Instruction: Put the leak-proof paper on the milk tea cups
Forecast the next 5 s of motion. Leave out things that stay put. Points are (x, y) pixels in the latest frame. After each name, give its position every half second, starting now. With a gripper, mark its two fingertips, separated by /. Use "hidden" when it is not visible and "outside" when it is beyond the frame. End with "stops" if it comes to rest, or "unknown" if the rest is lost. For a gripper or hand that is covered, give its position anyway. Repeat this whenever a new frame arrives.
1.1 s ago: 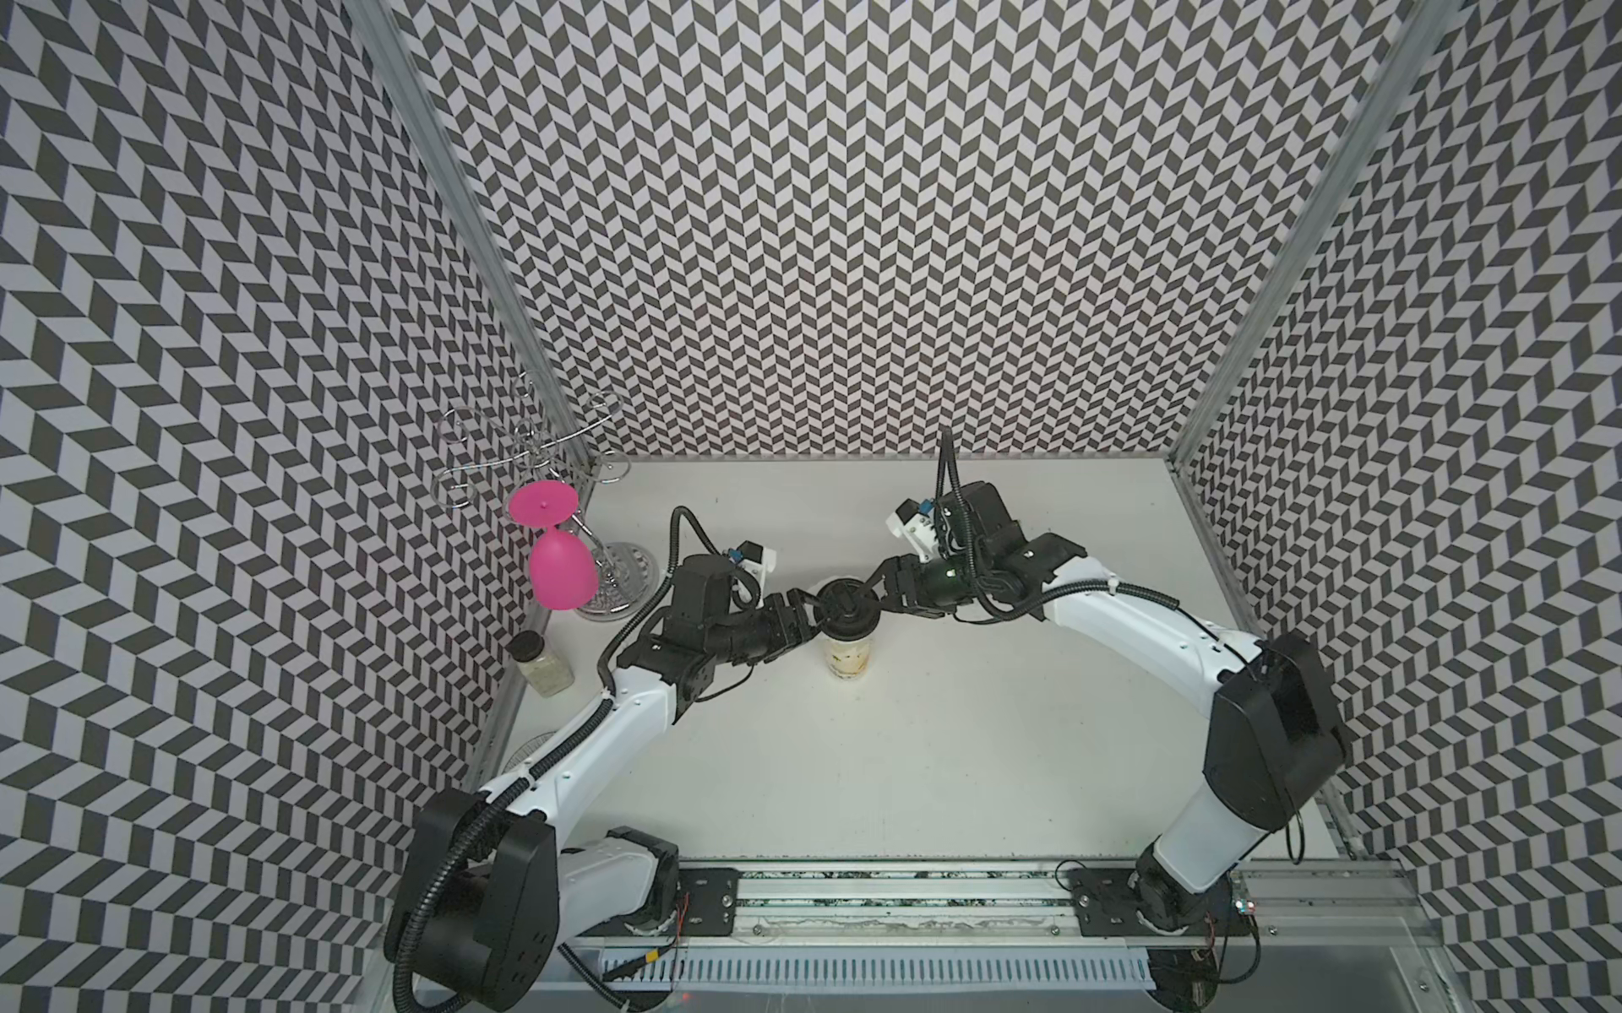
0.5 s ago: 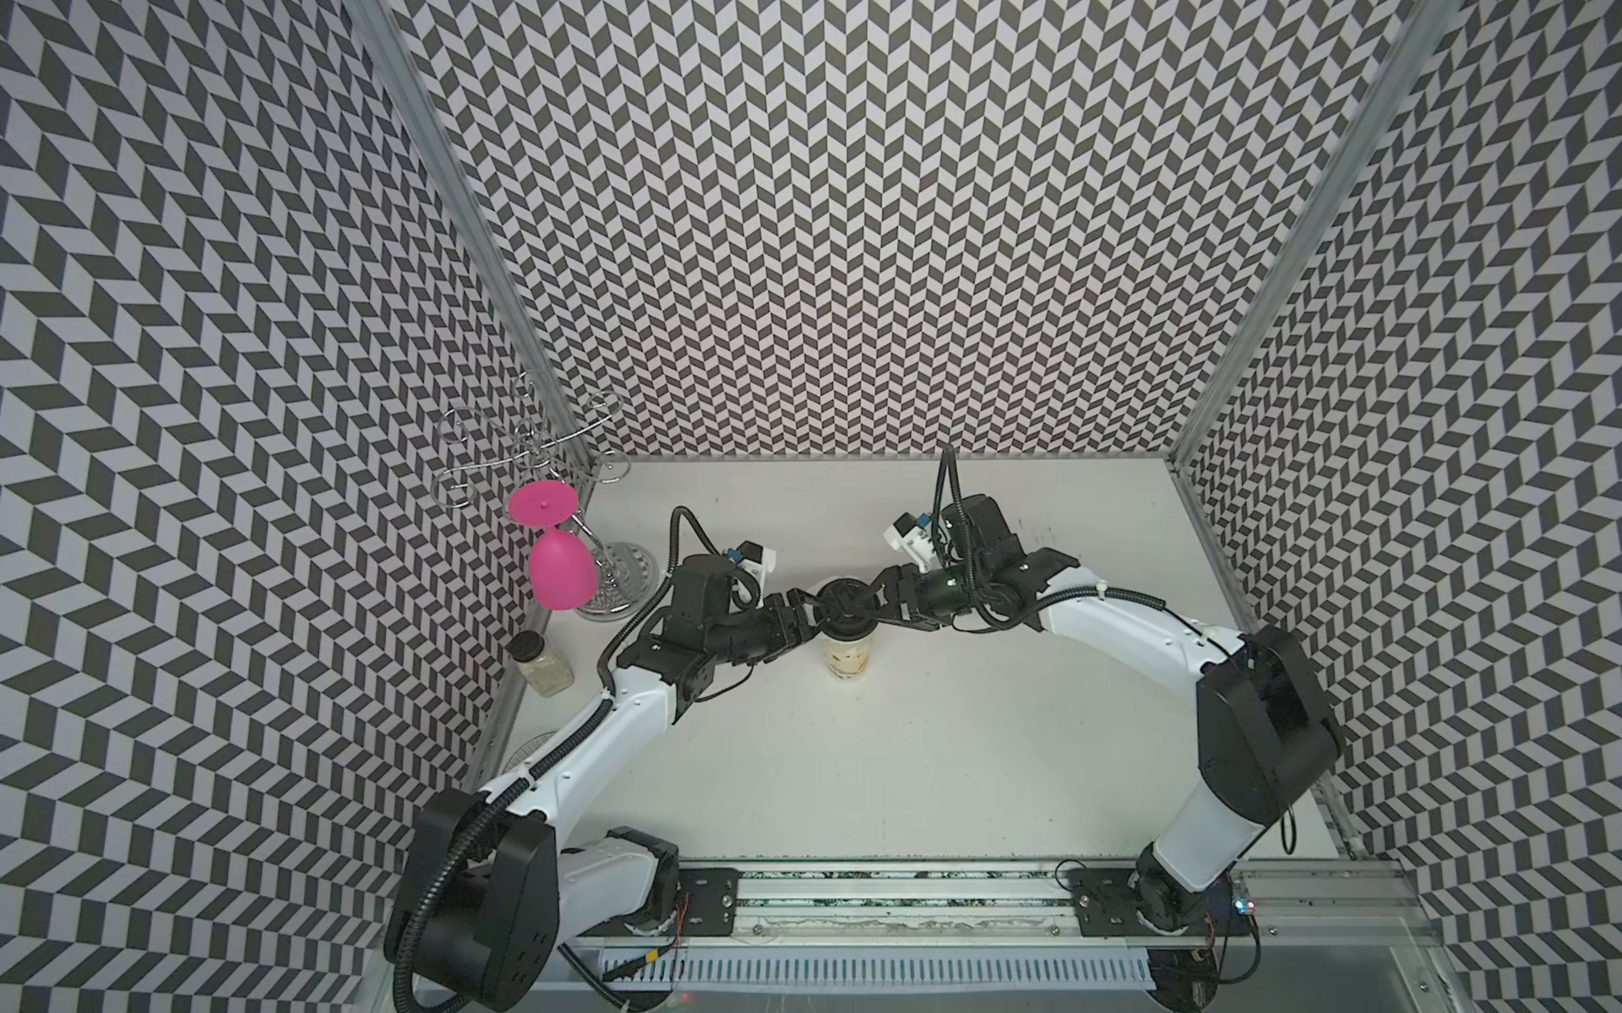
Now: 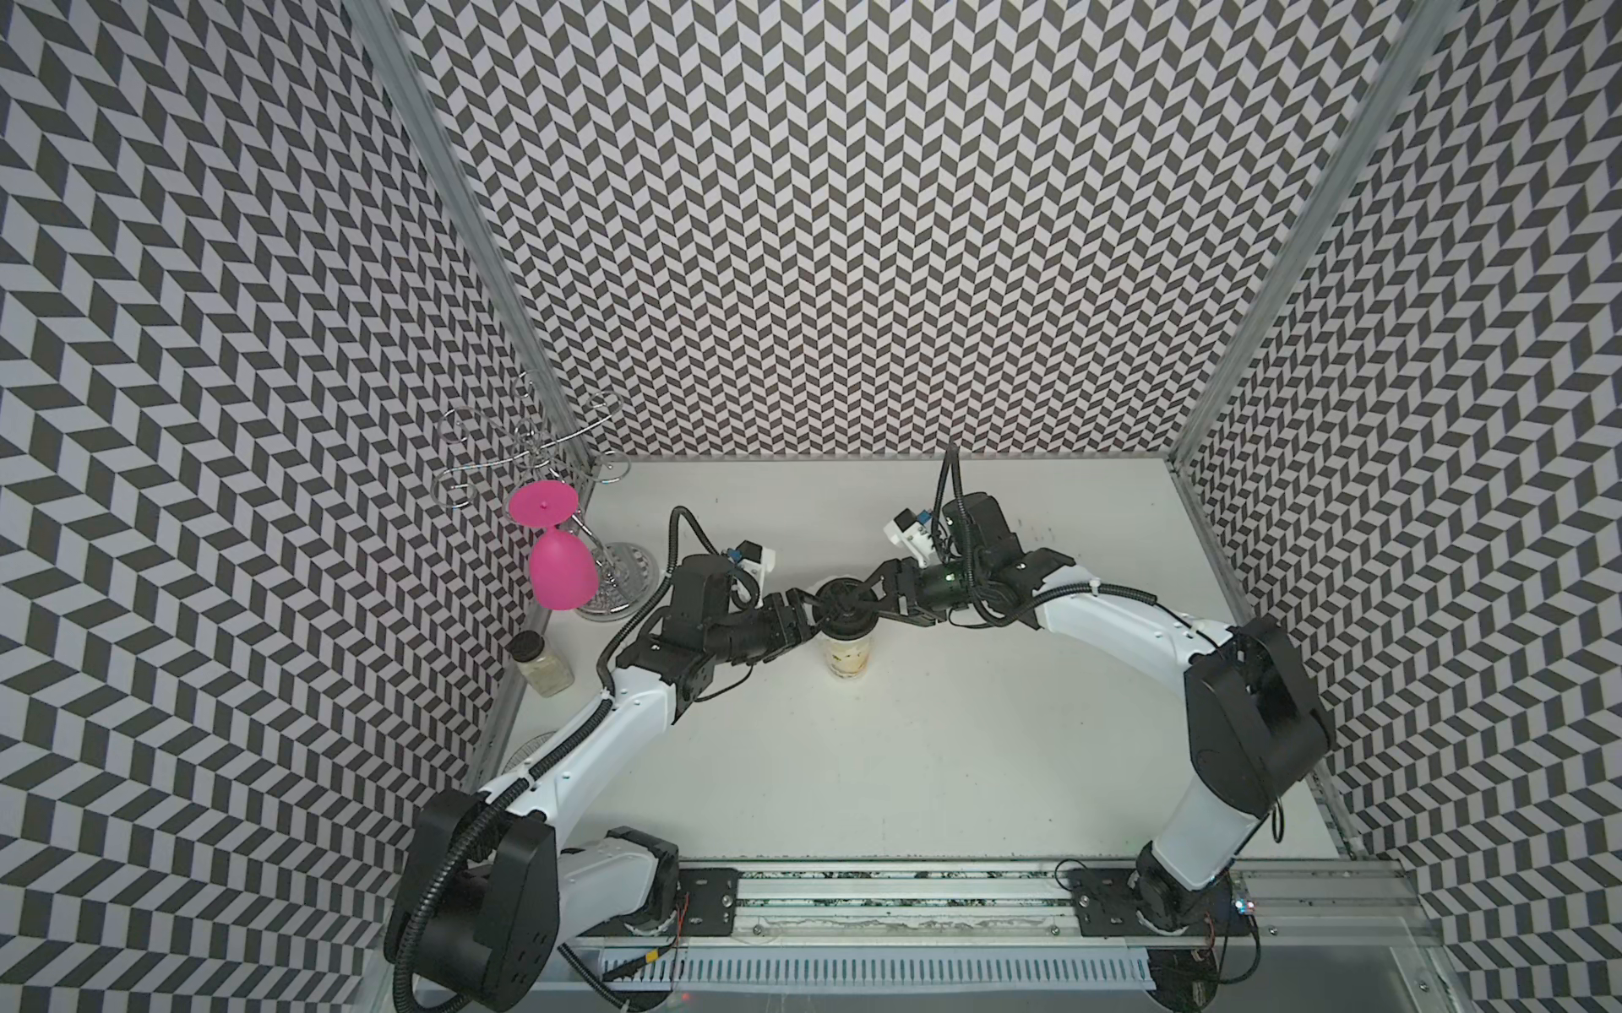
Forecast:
robot's left gripper: (809, 625)/(836, 610) (808, 625)/(835, 610) (798, 623)/(827, 606) (785, 604)/(809, 588) (782, 618)/(806, 600) (788, 625)/(811, 607) (790, 624)/(811, 607) (792, 625)/(812, 610) (792, 625)/(812, 611) (788, 620)/(810, 604) (781, 611)/(806, 590)

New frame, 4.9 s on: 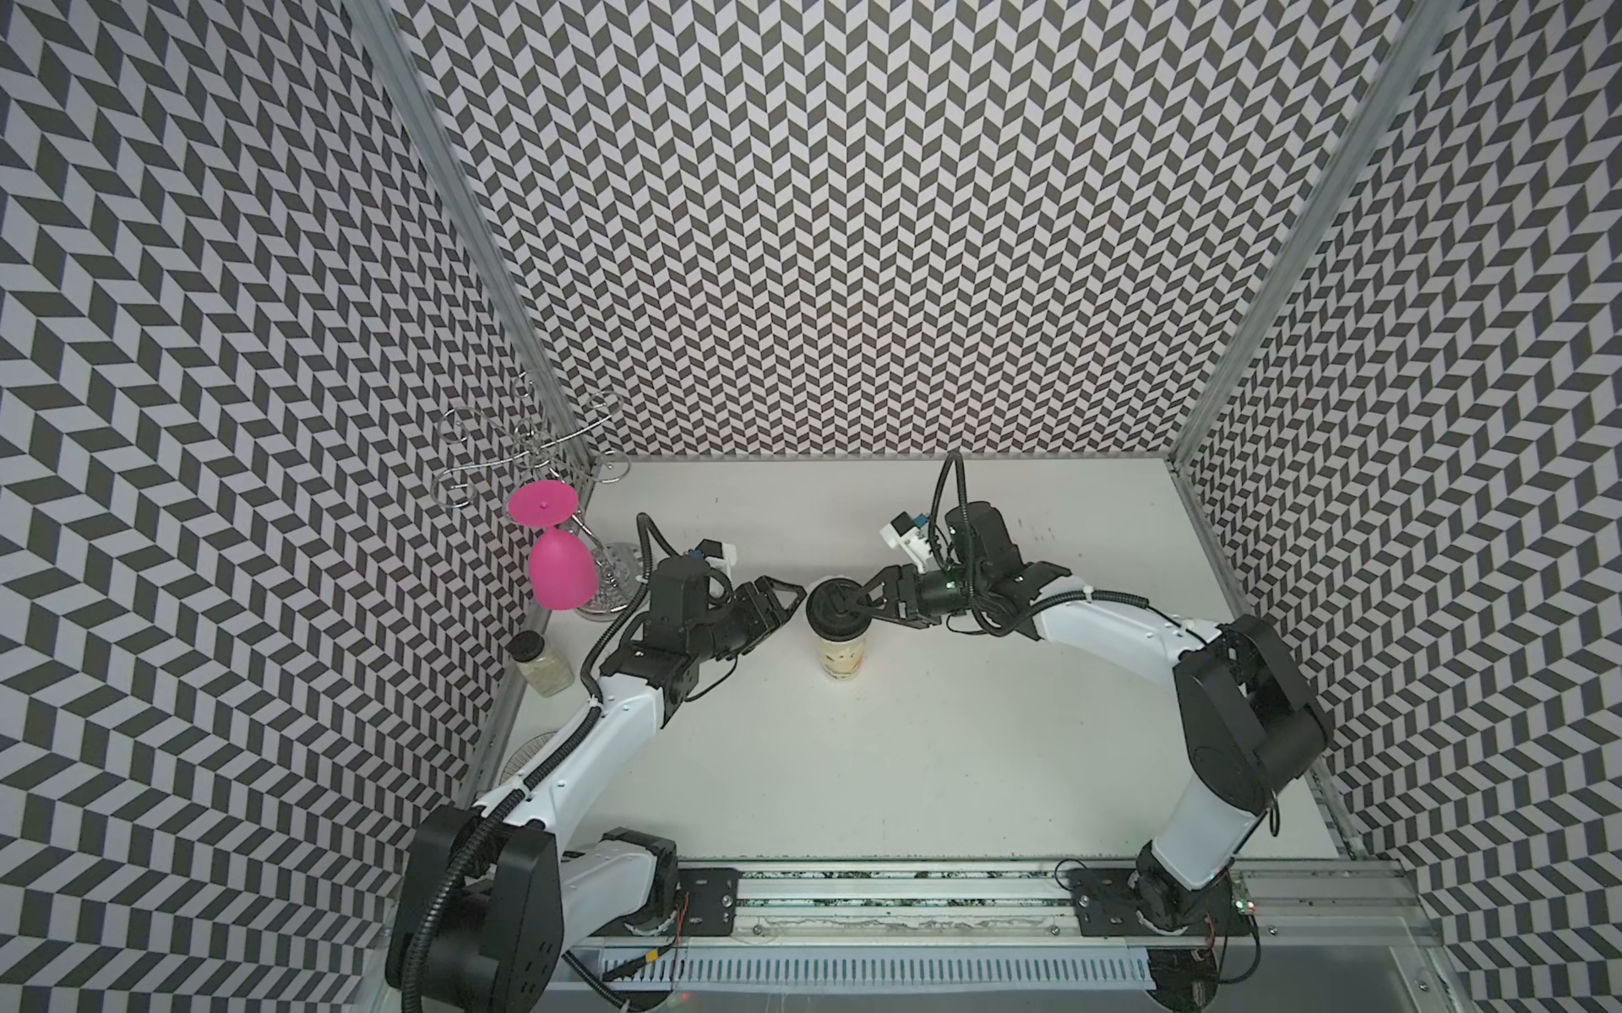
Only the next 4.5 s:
robot's left gripper: (781, 611)/(805, 591) (790, 610)/(813, 589) (796, 611)/(817, 591) (795, 612)/(818, 594) (795, 610)/(817, 593) (794, 597)/(821, 576) (746, 561)/(792, 535) (643, 597)/(711, 587) (637, 600)/(700, 590) (635, 589)/(698, 579)
robot's right gripper: (847, 606)/(865, 613) (847, 607)/(865, 613) (847, 607)/(865, 614) (847, 607)/(866, 614) (847, 607)/(866, 614) (847, 605)/(869, 614) (868, 560)/(898, 574) (1039, 565)/(1102, 572) (1082, 585)/(1147, 596) (1081, 570)/(1147, 579)

